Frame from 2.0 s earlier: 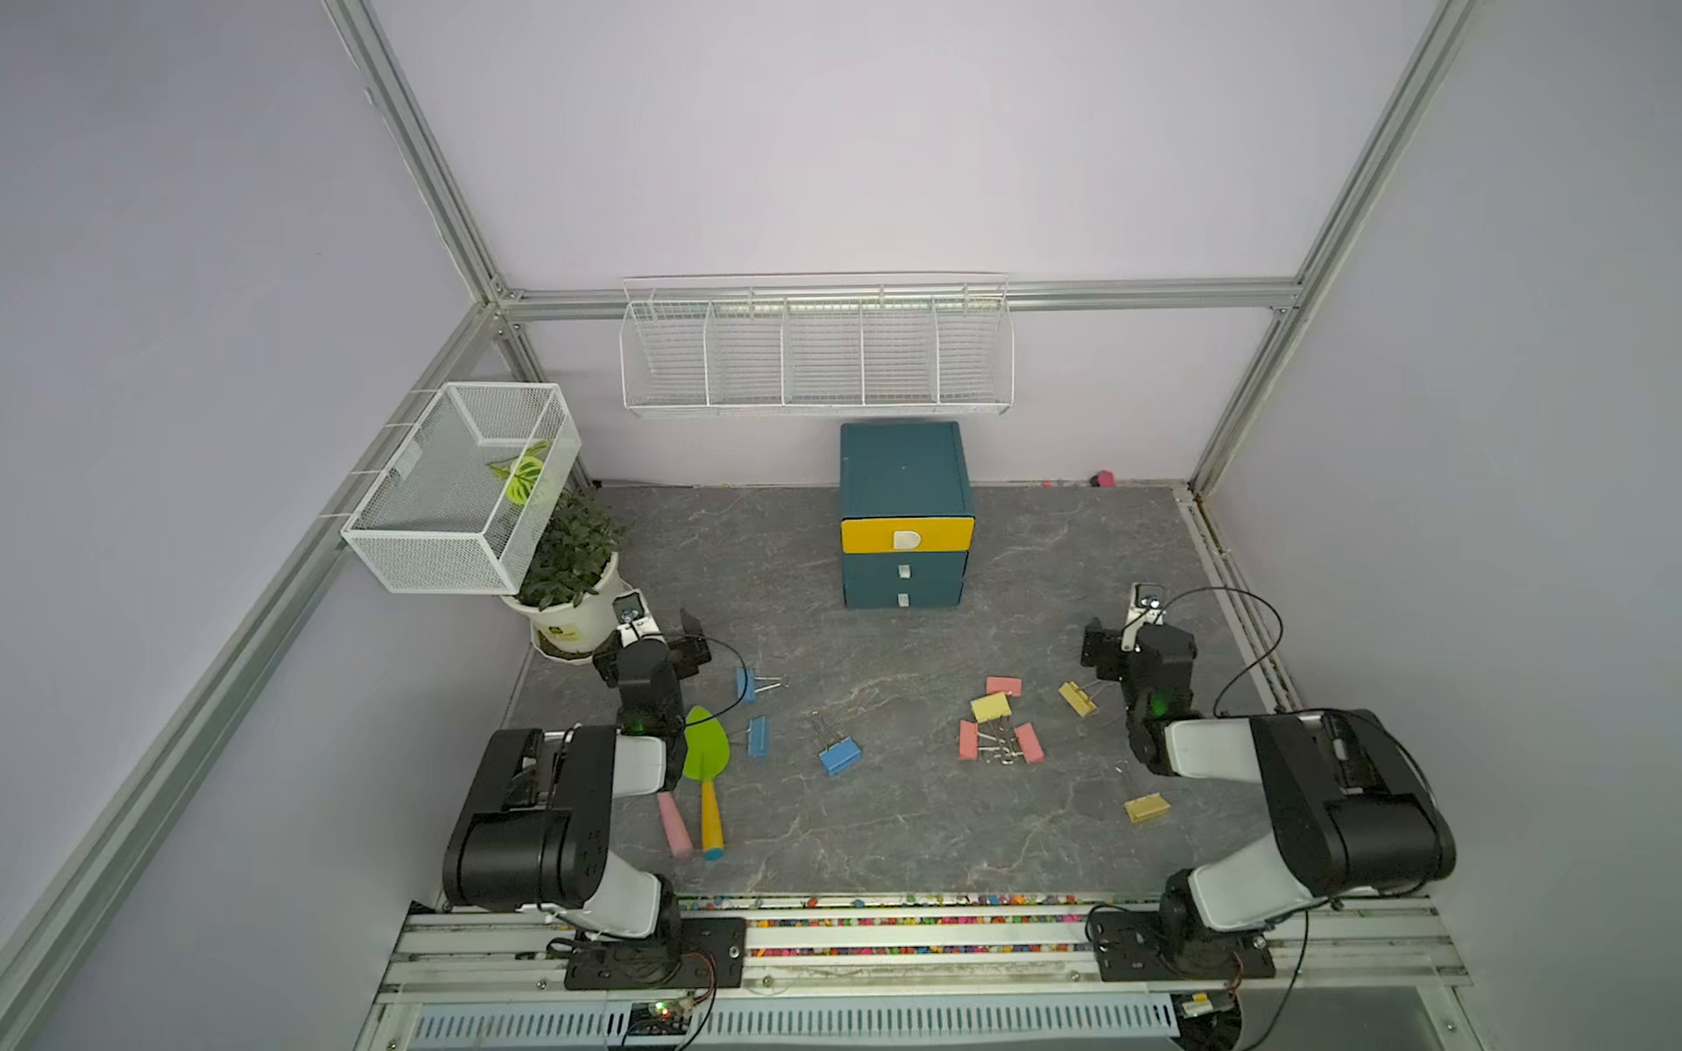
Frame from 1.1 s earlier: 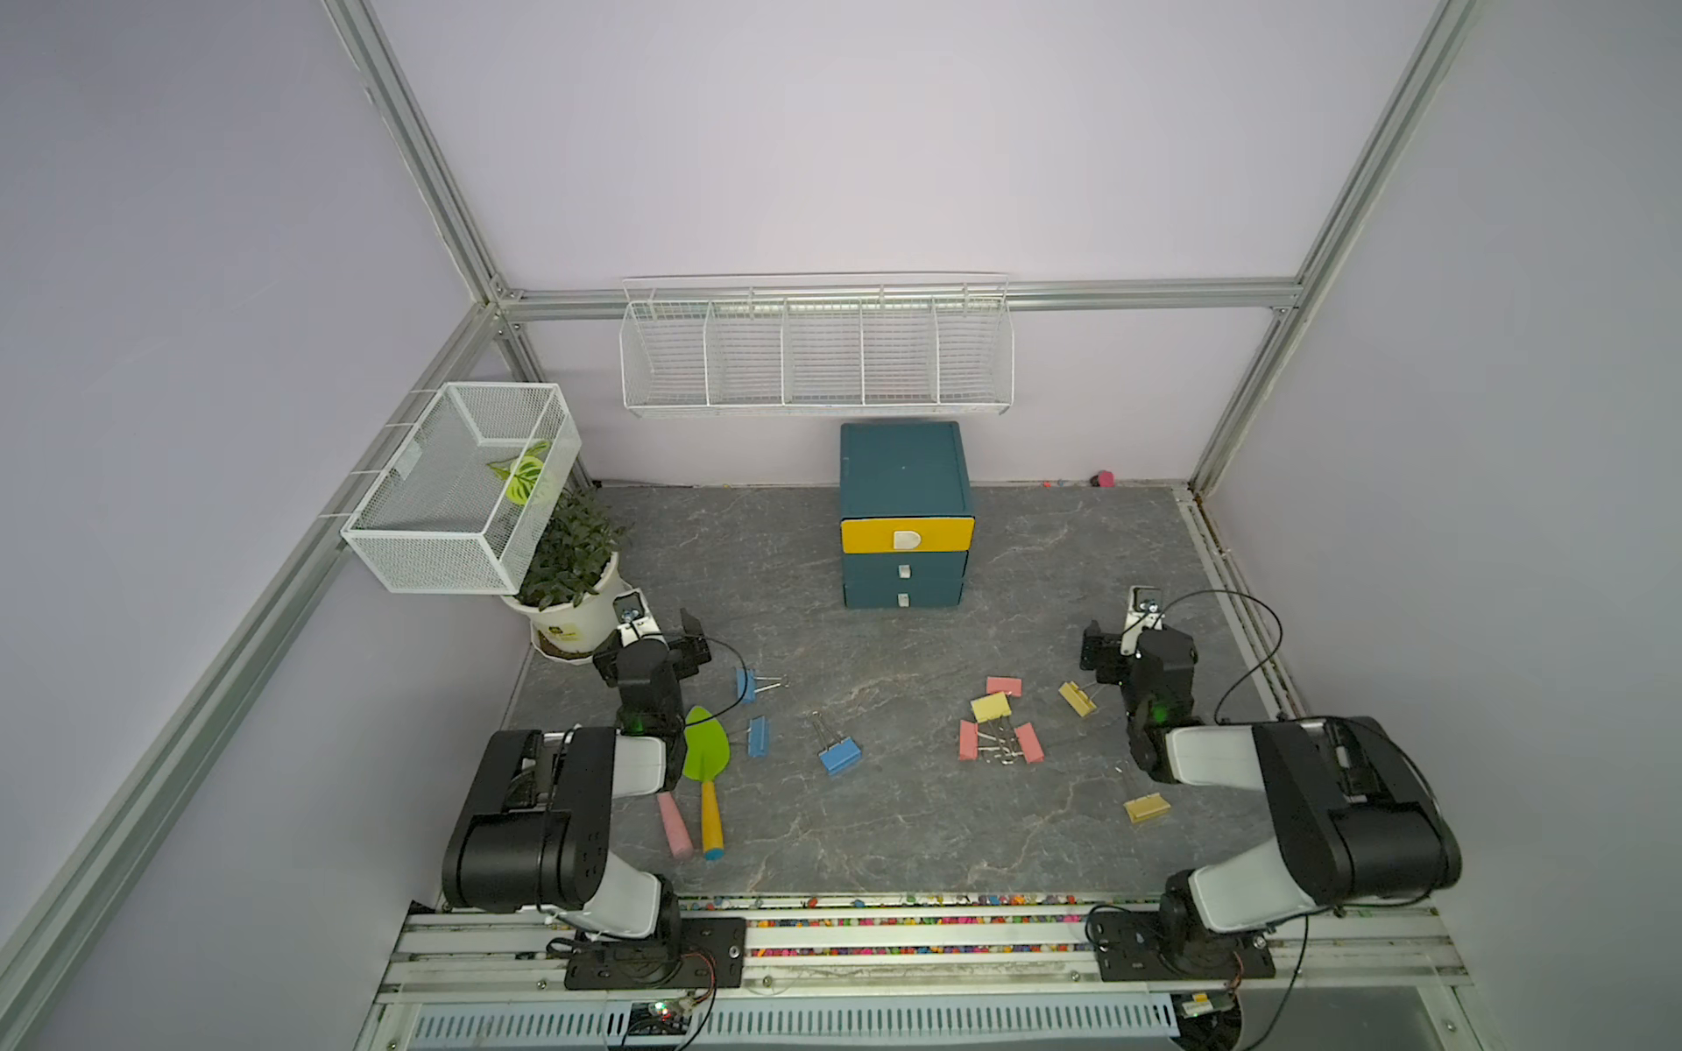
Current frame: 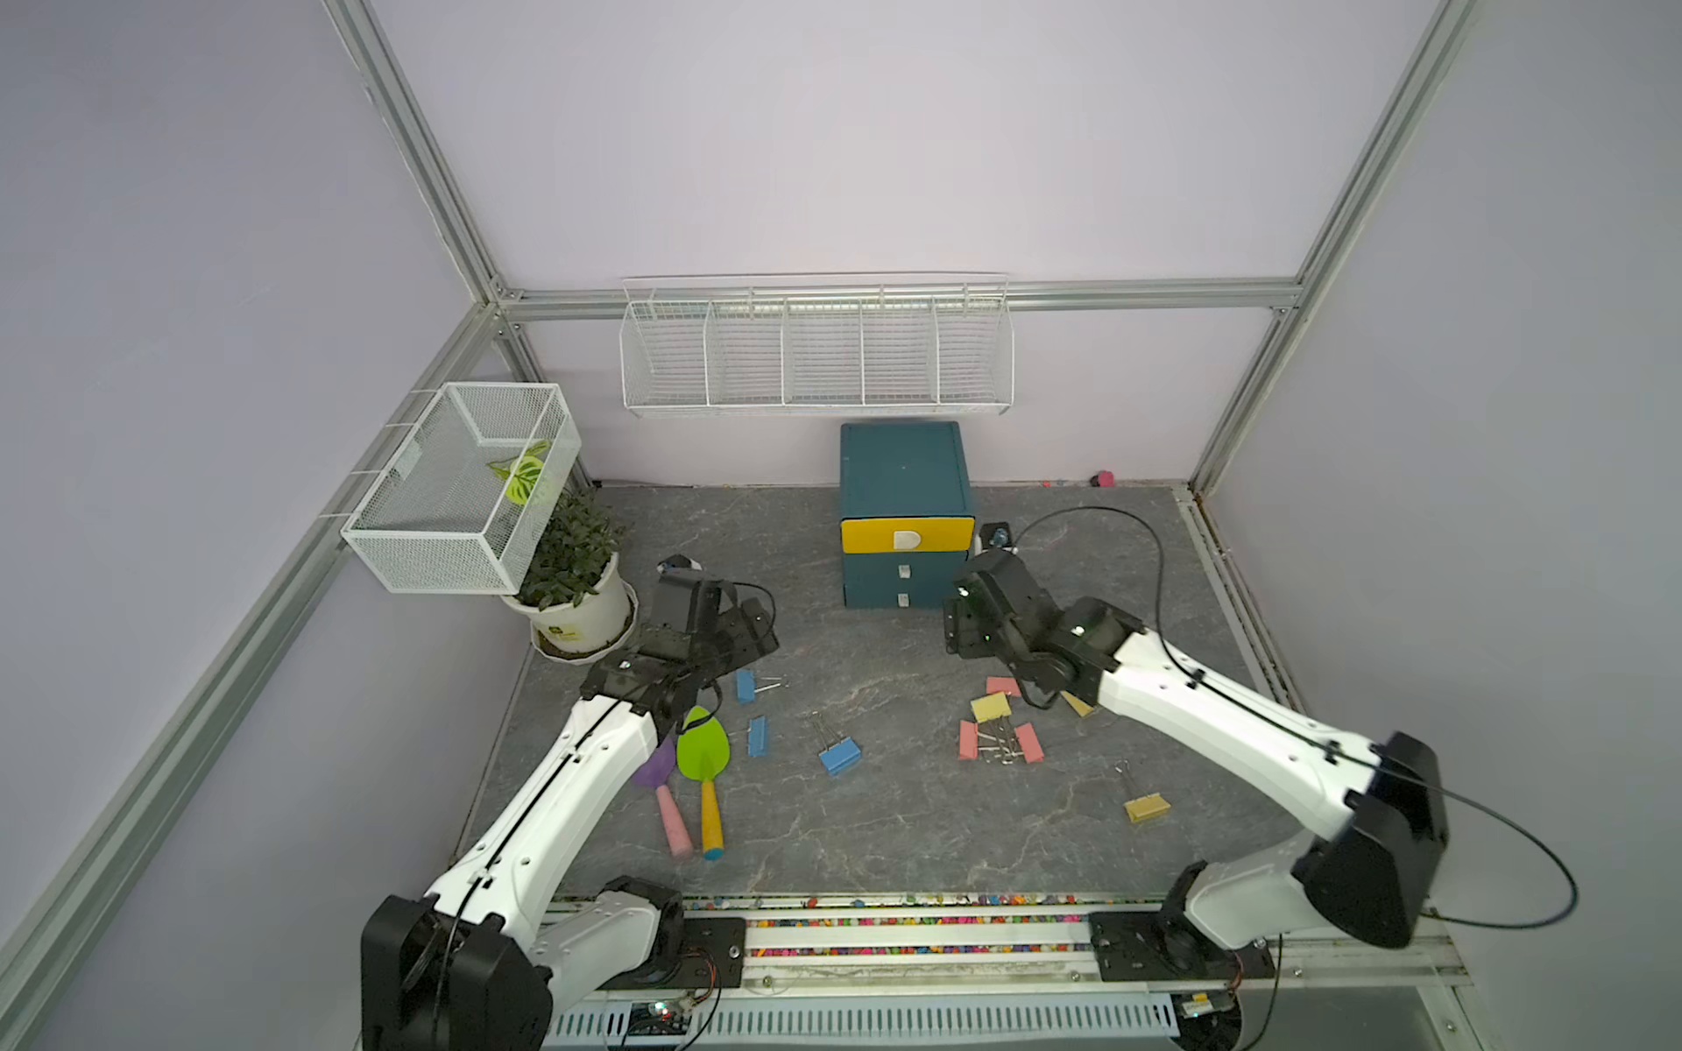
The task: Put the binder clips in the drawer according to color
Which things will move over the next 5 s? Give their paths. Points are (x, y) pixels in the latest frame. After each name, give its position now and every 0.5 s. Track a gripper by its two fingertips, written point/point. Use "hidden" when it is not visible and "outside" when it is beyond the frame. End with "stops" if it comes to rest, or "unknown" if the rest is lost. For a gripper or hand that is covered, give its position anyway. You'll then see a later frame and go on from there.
yellow drawer: (907, 507) (907, 507) (907, 507) (907, 507) (907, 508) (909, 517) (911, 540) (912, 559) stops
left gripper: (760, 610)/(775, 644) (812, 638)/(823, 673) (804, 633)/(815, 667) (804, 633)/(814, 667) (799, 634)/(810, 668) (799, 639)/(810, 673) (798, 648)/(808, 681) (803, 666)/(814, 698) (819, 691)/(829, 723) (833, 716)/(844, 747) (831, 735)/(846, 764)
right gripper: (949, 631)/(967, 617) (886, 575)/(909, 570) (886, 551)/(909, 546) (889, 546)/(907, 544) (893, 545)/(904, 545) (892, 563)/(902, 563) (894, 594)/(906, 594) (906, 623)/(920, 621) (927, 641)/(943, 634) (948, 660)/(966, 649) (974, 705)/(993, 688)

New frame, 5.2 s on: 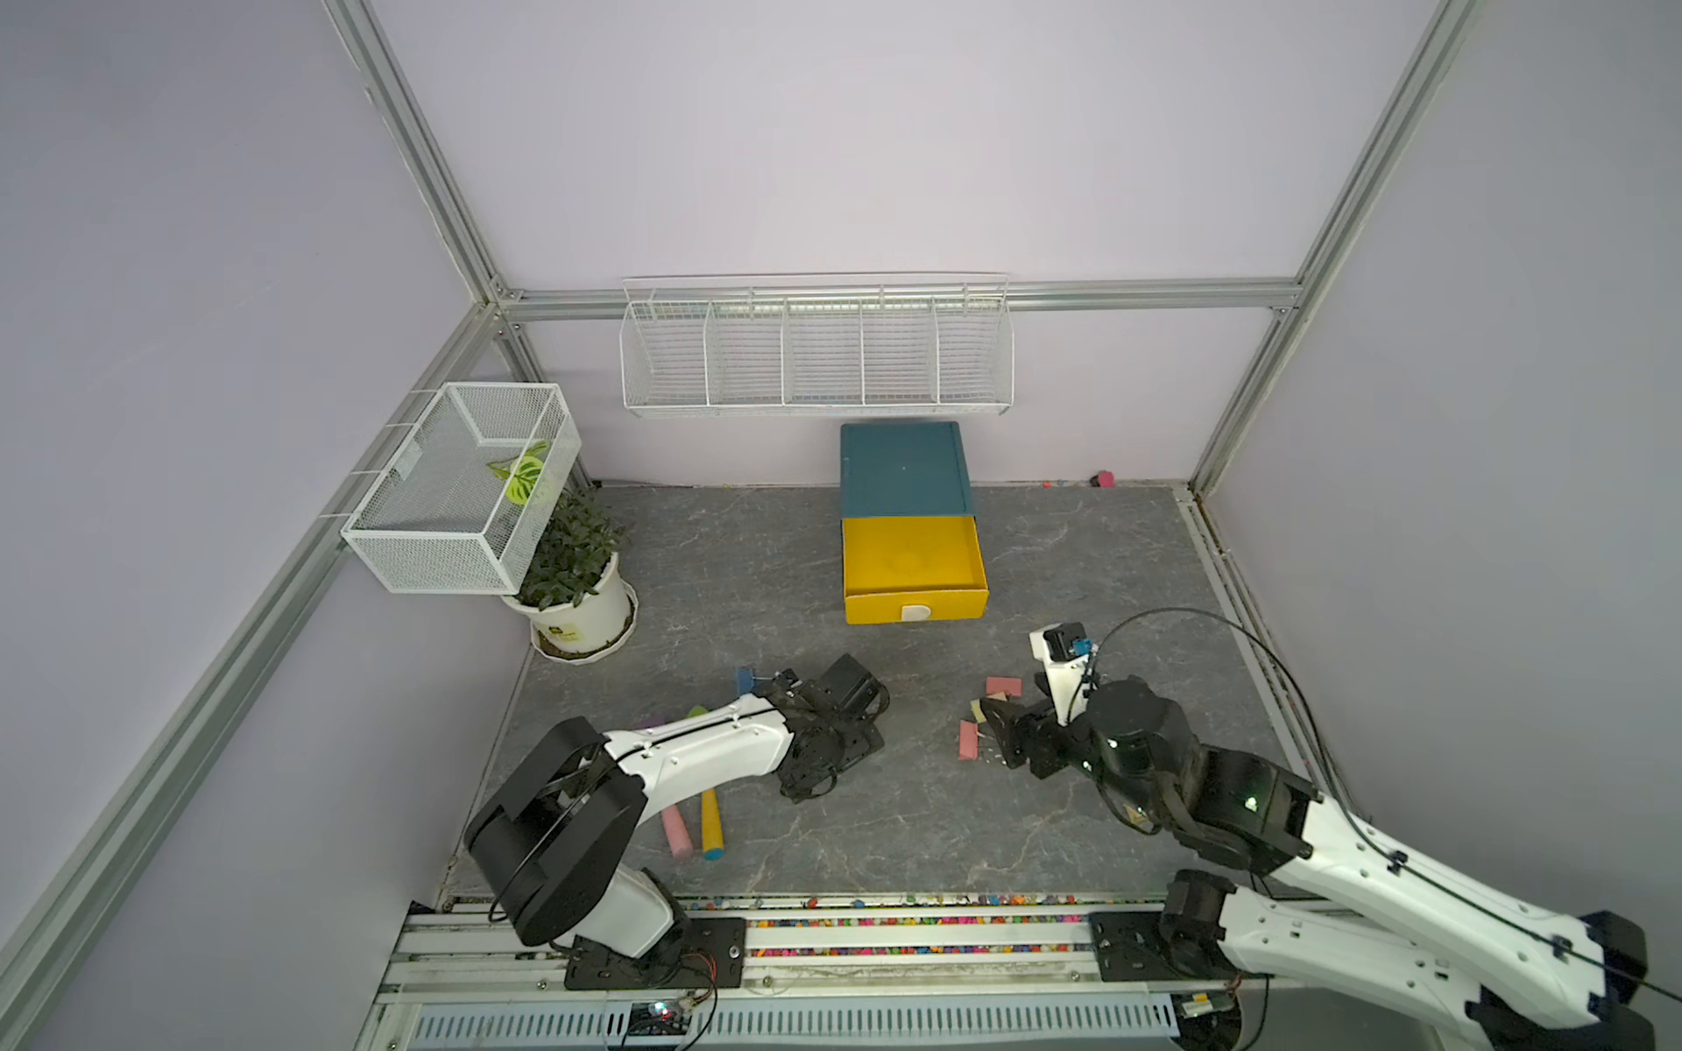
left gripper: (831, 741)/(846, 770) (836, 738)/(846, 759) (864, 654)/(875, 675) (892, 571)/(903, 592) (912, 525)/(922, 547) (918, 539)/(927, 561) (899, 548)/(908, 573) (818, 621)/(836, 637) (741, 740)/(769, 740) stops

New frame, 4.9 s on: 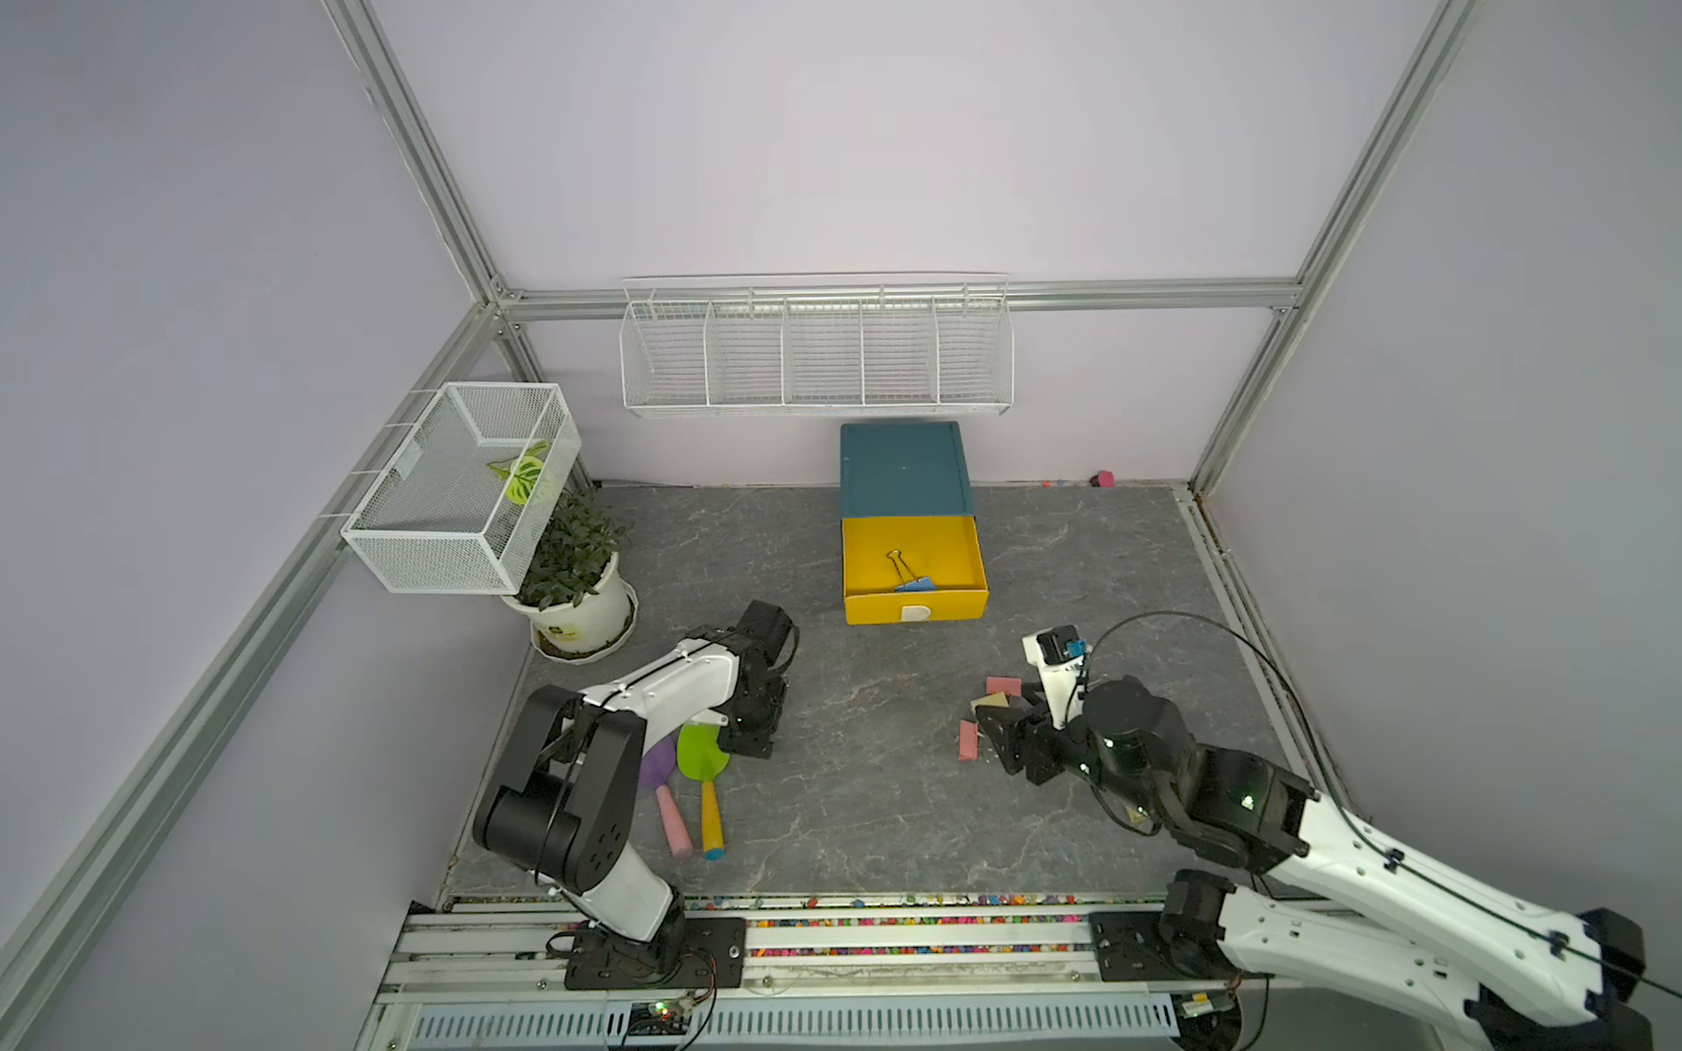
left gripper: (736, 744)/(757, 746) (752, 720)/(770, 723) (833, 560)/(849, 568) (886, 557)/(905, 563) (891, 566)/(921, 571) (839, 583)/(873, 589) (730, 642)/(761, 647) (715, 694)/(747, 696) (724, 693)/(752, 693) (729, 685)/(752, 685) (730, 678)/(752, 678)

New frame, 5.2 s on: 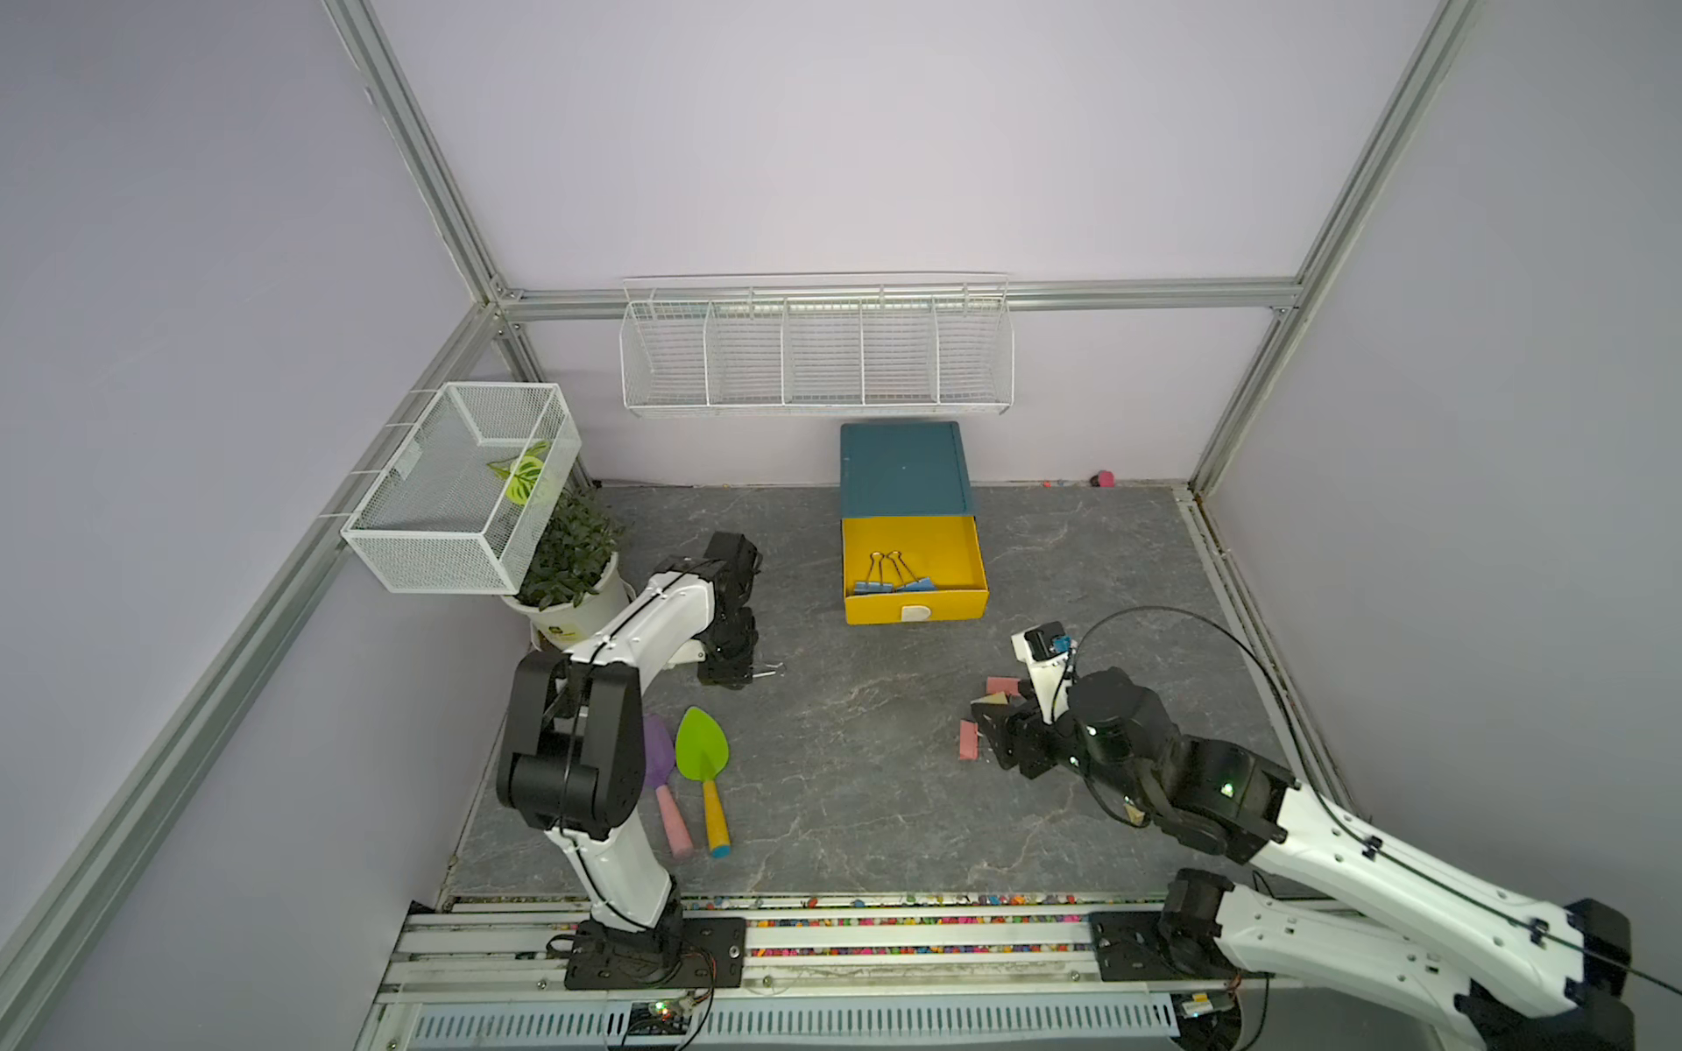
yellow drawer: (912, 568) (912, 568) (912, 568) (912, 568) (912, 568) (912, 568) (912, 568) (912, 562) (912, 541) (910, 520) (907, 506)
blue binder clip: (752, 673) (798, 592) (867, 549) (890, 546) (889, 550) (887, 551) (886, 549) (886, 544) (883, 525) hidden hidden
left gripper: (731, 675)/(752, 675) (782, 593)/(803, 592) (859, 544)/(880, 541) (884, 542)/(905, 539) (887, 547)/(916, 543) (856, 560)/(888, 555) (800, 614)/(827, 611) (781, 683)/(810, 678) (776, 692)/(805, 687) stops
right gripper: (972, 720)/(993, 704) (972, 720)/(993, 704) (972, 720)/(993, 704) (966, 720)/(987, 704) (960, 704)/(979, 687) (944, 679)/(961, 661) (914, 648)/(928, 634) (891, 623)/(904, 617) (891, 588)/(902, 583) (886, 563)/(897, 558) (883, 546)/(894, 541)

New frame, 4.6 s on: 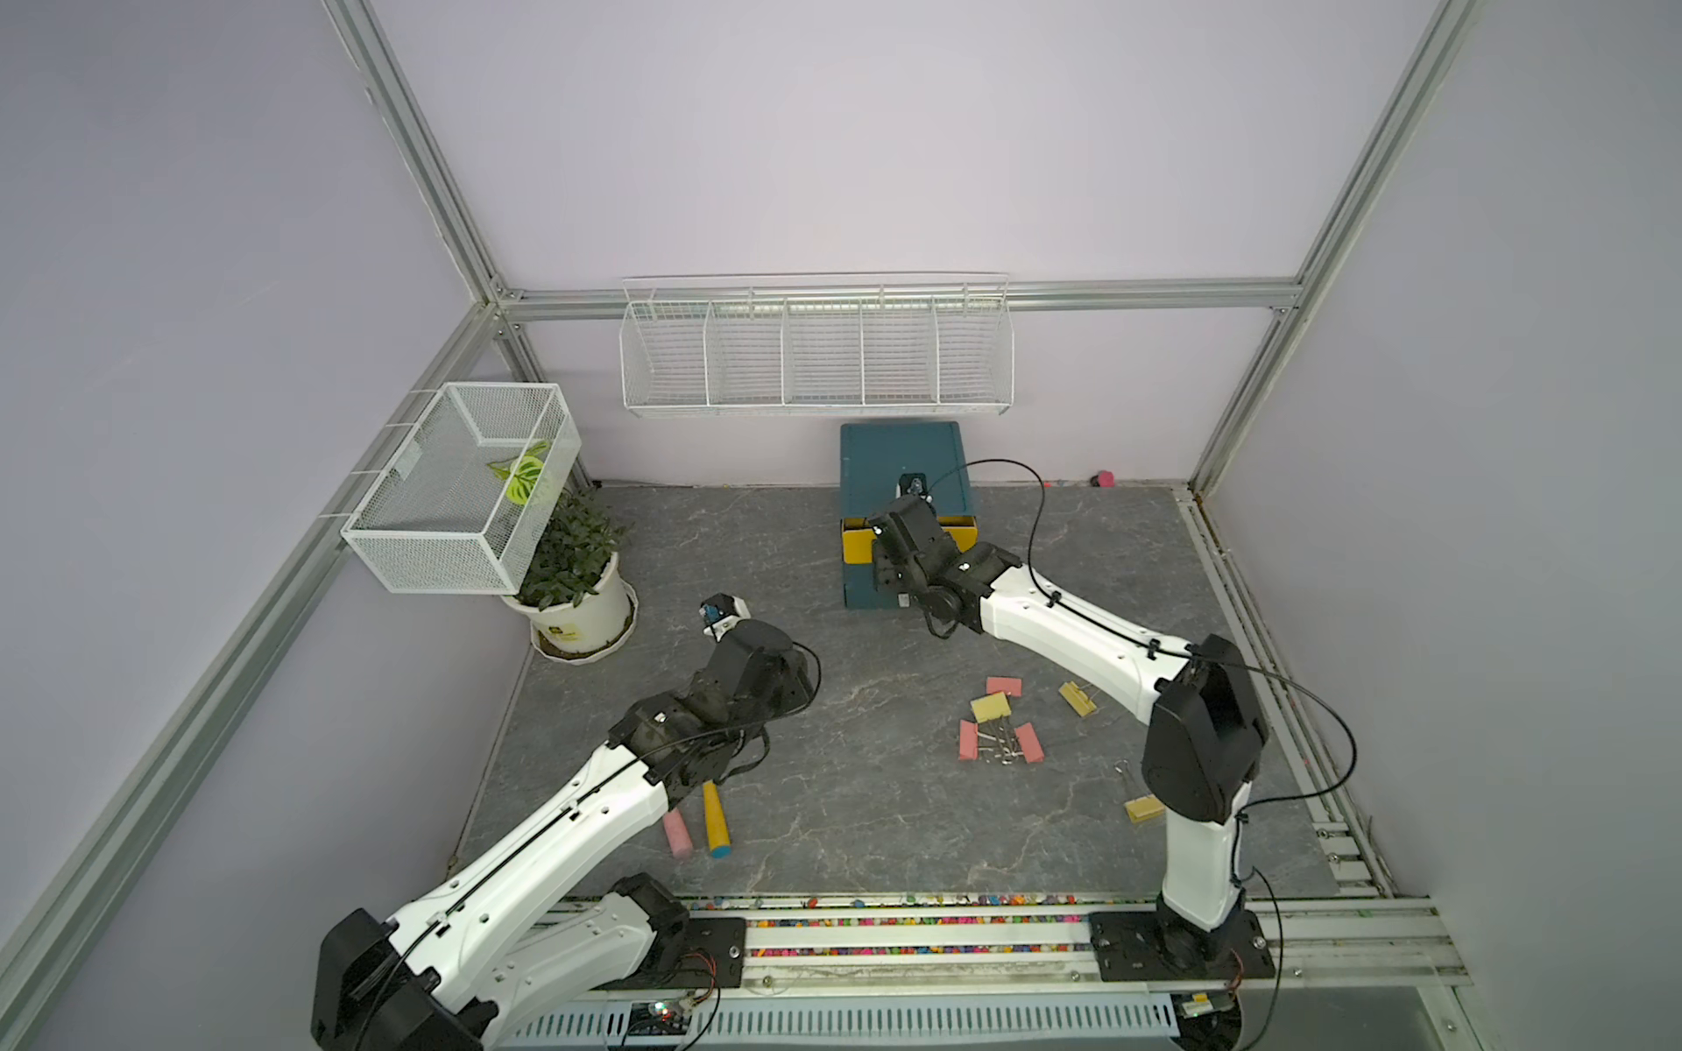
teal drawer: (904, 544) (904, 544) (904, 541) (907, 538) (909, 536) (909, 536) (909, 536) (909, 548) (900, 575) (893, 593) (888, 607)
right gripper: (886, 560)/(896, 554) (883, 544)/(893, 539) (887, 551)/(898, 545) (897, 564)/(909, 555) (906, 573)/(919, 562) (911, 569)/(920, 562) (912, 568)/(920, 562) (912, 587)/(920, 582) (900, 626)/(908, 620) (888, 646)/(895, 641) (887, 663)/(895, 657)

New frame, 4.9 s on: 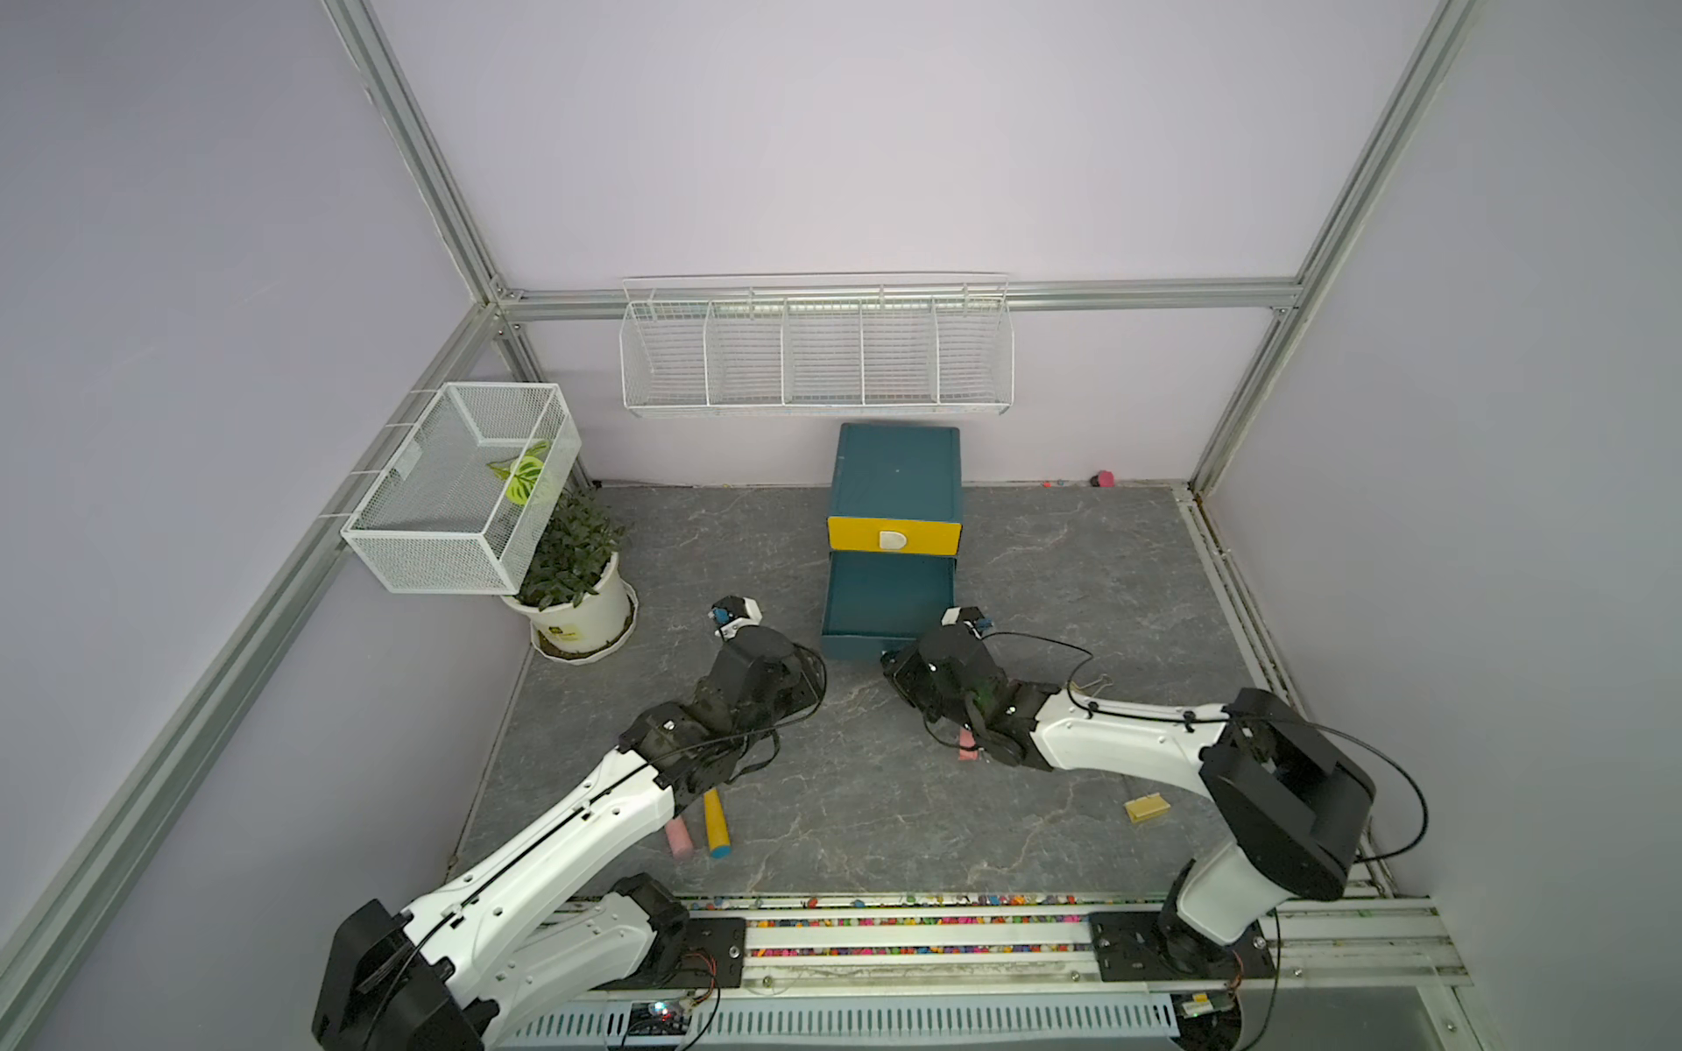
yellow binder clip: (1143, 804) (1143, 804) (1143, 804) (1143, 804) (1143, 803) hidden (1112, 744) (1112, 746) (1112, 749) (1109, 741) hidden
right gripper: (883, 662)/(891, 657) (914, 669)/(924, 658) (954, 685)/(970, 675) (1036, 734)/(1065, 753) (1111, 779)/(1153, 824) (1090, 747)/(1129, 789) (1085, 726)/(1125, 764) (1085, 725)/(1133, 759) (1088, 730)/(1130, 757) (1093, 730)/(1125, 751) (995, 668)/(1021, 684)

